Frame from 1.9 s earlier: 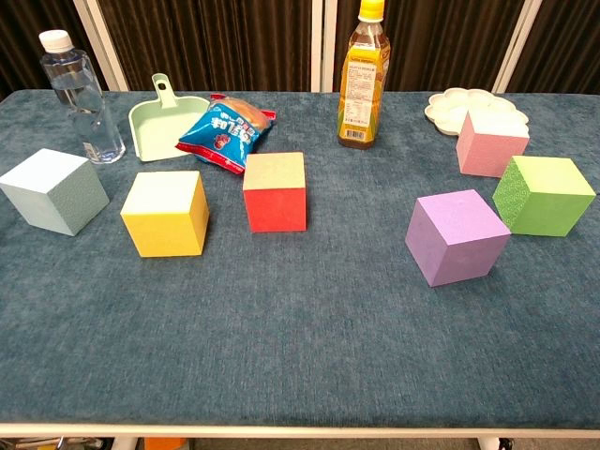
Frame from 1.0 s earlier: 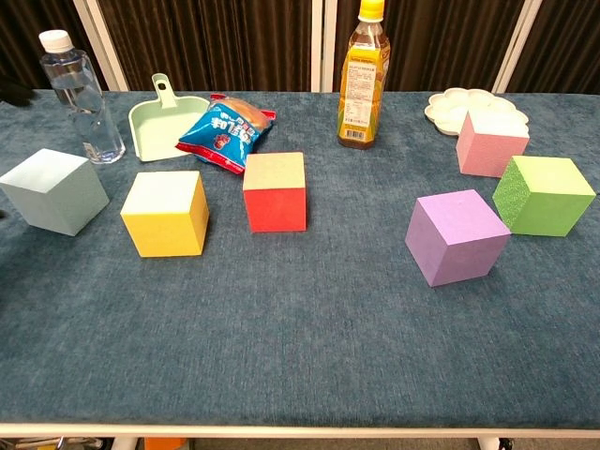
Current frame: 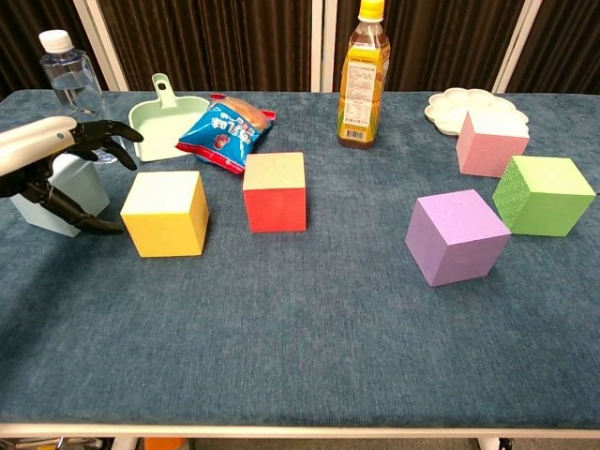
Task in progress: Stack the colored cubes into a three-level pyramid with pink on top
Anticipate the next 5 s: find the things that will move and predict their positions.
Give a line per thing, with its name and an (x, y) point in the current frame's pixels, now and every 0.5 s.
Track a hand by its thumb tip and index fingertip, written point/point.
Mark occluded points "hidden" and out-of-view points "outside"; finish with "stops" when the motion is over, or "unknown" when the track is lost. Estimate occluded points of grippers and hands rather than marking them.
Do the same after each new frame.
yellow cube: (166, 213) (166, 213) (171, 196) (189, 183) (214, 183) (221, 187) stops
left robot hand: (124, 230)/(135, 169) (147, 230)/(152, 175) (161, 207)/(162, 158) (184, 189)/(181, 145) (210, 189)/(205, 146) (217, 193)/(212, 150) (221, 198)/(214, 155) (223, 199)/(223, 148) (216, 198)/(220, 130) (107, 178)/(108, 95) (44, 175)/(40, 88)
right robot hand: outside outside outside outside outside outside outside outside outside (598, 188)/(561, 98) (547, 236)/(477, 142)

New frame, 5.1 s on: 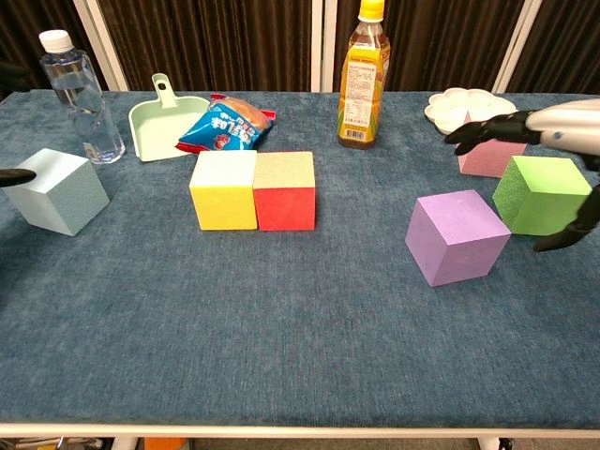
purple cube: (456, 236) (447, 215) (406, 183) (346, 182) (342, 186) (341, 188) (339, 190) stops
left robot hand: (36, 175)/(30, 88) (18, 178)/(11, 95) (7, 178)/(0, 98) outside outside outside outside outside outside outside outside
right robot hand: (534, 248)/(456, 153) (484, 236)/(439, 173) (427, 195)/(408, 142) (360, 191)/(348, 144) (354, 196)/(343, 149) (353, 198)/(342, 150) (351, 200)/(340, 152) (351, 201)/(340, 152) (350, 201)/(340, 152) (349, 202)/(334, 152) (350, 196)/(324, 132)

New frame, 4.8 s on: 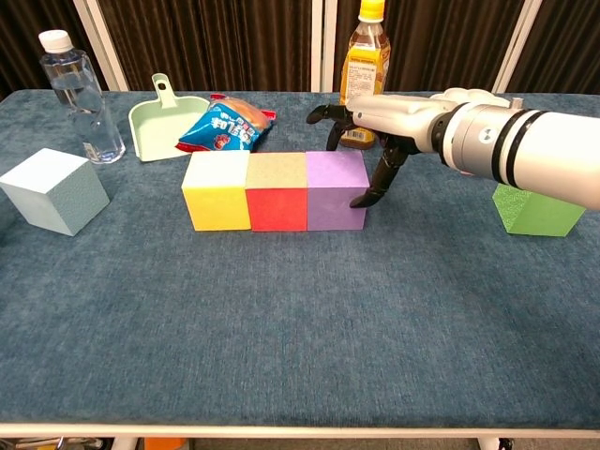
left robot hand: outside (27, 188)/(36, 105) (134, 204)/(140, 130) (186, 202)/(190, 141) (202, 199)/(201, 150) (201, 196)/(196, 154) (202, 198)/(196, 158) (206, 200)/(200, 159) (208, 199)/(202, 158) (213, 200)/(208, 158) (215, 199)/(215, 147)
right robot hand: (351, 205)/(330, 152) (349, 181)/(315, 102) (452, 79)/(455, 17) (517, 76)/(520, 0) (541, 88)/(539, 0) (552, 97)/(547, 0) (559, 102)/(551, 0) (562, 106)/(552, 0) (562, 109)/(550, 0) (565, 114)/(547, 3) (567, 119)/(548, 8)

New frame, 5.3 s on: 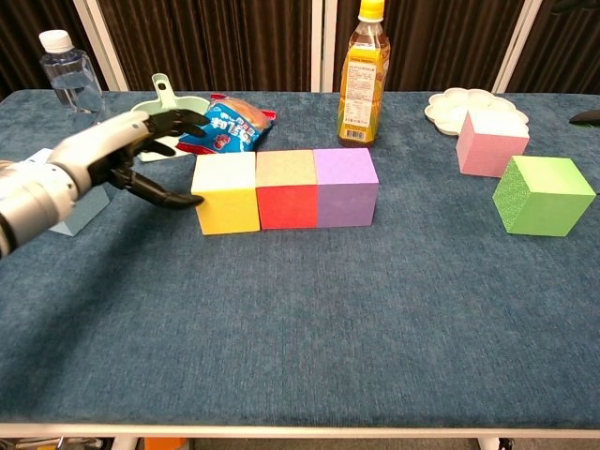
green cube: (541, 195) (541, 195) (541, 195) (541, 195) (541, 195) (541, 195) (541, 195) (542, 189) (534, 142) (456, 107) (366, 128)
left robot hand: (203, 199)/(205, 135) (154, 186)/(151, 117) (190, 185)/(188, 119) (199, 186)/(198, 122) (153, 171)/(150, 103) (82, 157)/(77, 85) (42, 177)/(30, 108) (37, 182)/(24, 115) (32, 180)/(19, 115) (24, 178)/(11, 113) (19, 177)/(8, 113)
right robot hand: (569, 121)/(550, 11) (571, 125)/(553, 15) (575, 127)/(557, 20) (576, 128)/(558, 23) outside outside (597, 197)/(584, 132) (584, 206)/(561, 149) (568, 151)/(558, 101) (491, 109)/(478, 62) (394, 123)/(381, 84)

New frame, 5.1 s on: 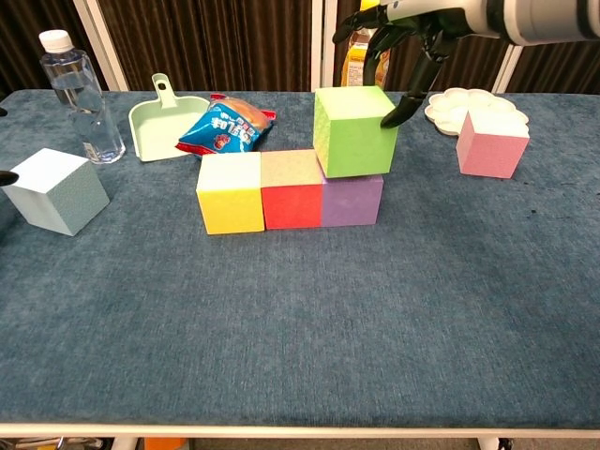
green cube: (354, 131) (342, 131) (332, 135) (325, 135) (323, 136) stops
left robot hand: (19, 177)/(7, 113) (16, 179)/(5, 116) (12, 181)/(3, 119) (9, 183)/(1, 122) (8, 183)/(0, 124) (9, 184)/(2, 125) (10, 187)/(4, 127) (11, 186)/(5, 125) (31, 193)/(25, 124) (45, 199)/(44, 118) (37, 197)/(59, 117)
right robot hand: (382, 125)/(368, 87) (365, 126)/(356, 88) (352, 131)/(347, 92) (344, 132)/(340, 93) (341, 132)/(338, 94) (340, 133)/(339, 95) (340, 137)/(338, 97) (339, 142)/(326, 84) (376, 92)/(365, 37) (421, 45)/(416, 0) (452, 42)/(447, 0)

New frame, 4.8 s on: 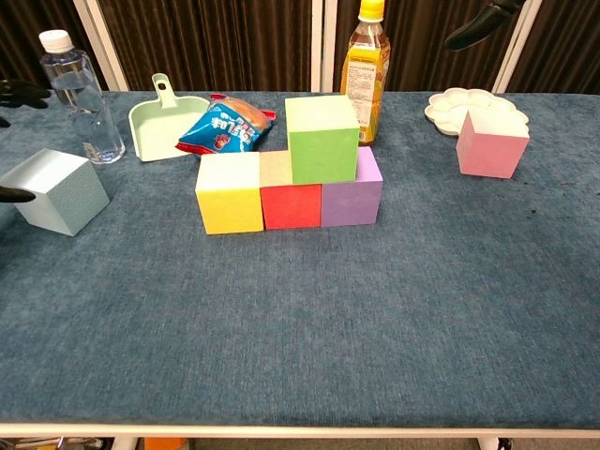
light blue cube: (56, 191) (56, 191) (62, 166) (76, 122) (117, 105) (174, 120) (192, 125) (211, 137) (224, 137) (236, 140) (243, 142)
left robot hand: (36, 196)/(47, 106) (40, 200)/(82, 139) (50, 173)/(69, 127) (68, 124)/(77, 77) (120, 104)/(116, 59) (184, 116)/(169, 76) (202, 119)/(185, 79) (224, 134)/(202, 95) (239, 134)/(215, 95) (252, 139)/(229, 98) (261, 142)/(236, 101)
right robot hand: (445, 44)/(441, 0) (465, 38)/(459, 0) (482, 33)/(477, 0) (513, 20)/(507, 0) (548, 16)/(539, 0) (573, 18)/(562, 0) (584, 19)/(574, 0) outside outside outside outside

